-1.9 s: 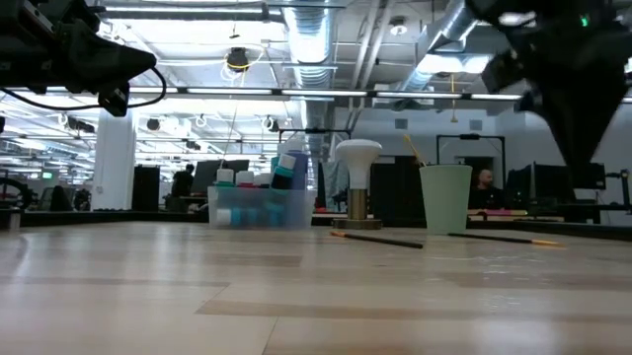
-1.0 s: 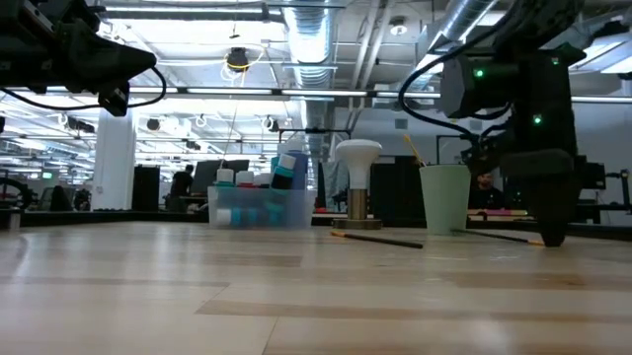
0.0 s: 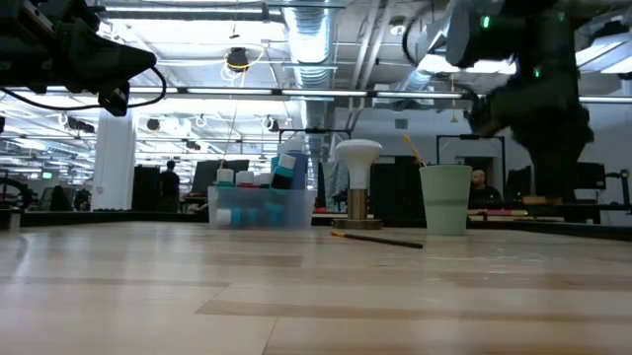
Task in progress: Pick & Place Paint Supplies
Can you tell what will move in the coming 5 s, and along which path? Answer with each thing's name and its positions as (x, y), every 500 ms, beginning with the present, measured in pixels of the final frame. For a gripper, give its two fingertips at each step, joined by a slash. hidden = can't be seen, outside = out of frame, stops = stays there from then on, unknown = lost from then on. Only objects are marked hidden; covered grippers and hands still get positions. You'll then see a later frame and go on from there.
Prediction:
black paintbrush with orange bristles: (506, 205) (506, 117) (496, 83) (484, 108) (473, 133) (453, 169) (438, 194) (439, 191) stops
robot's right gripper: (552, 202)/(552, 202) (592, 82)/(592, 82) (543, 44)/(543, 44) (511, 75)/(511, 75) (496, 100)/(496, 100) (490, 103)/(493, 104) (472, 81)/(483, 86) (405, 19)/(412, 32) (313, 151)/(337, 161) (318, 209)/(338, 213) (316, 227)/(334, 228)

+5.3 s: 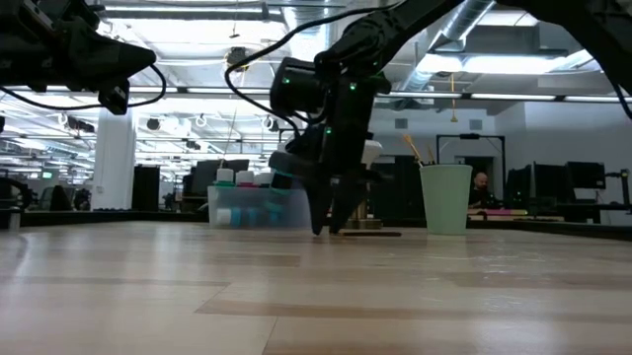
black paintbrush with orange bristles: (365, 234) (393, 240) (399, 242) (398, 242) (395, 227) (387, 149) (411, 77) (432, 121) (431, 155) (438, 189) (439, 189)
robot's right gripper: (323, 245)/(337, 245) (334, 226)/(335, 226) (327, 180)/(332, 182) (333, 243)/(353, 242) (351, 248)/(352, 248) (327, 118)/(327, 118) (391, 35)/(391, 35) (414, 85)/(414, 85) (412, 96)/(417, 98) (414, 10)/(419, 29) (459, 37)/(459, 54)

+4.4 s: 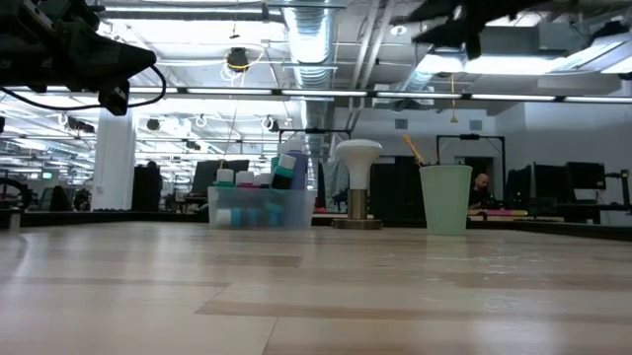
robot's right gripper: (405, 25)/(412, 42) (447, 38)/(449, 55) (500, 38)/(497, 55) (486, 73)/(482, 87) (486, 98)/(484, 104) stops

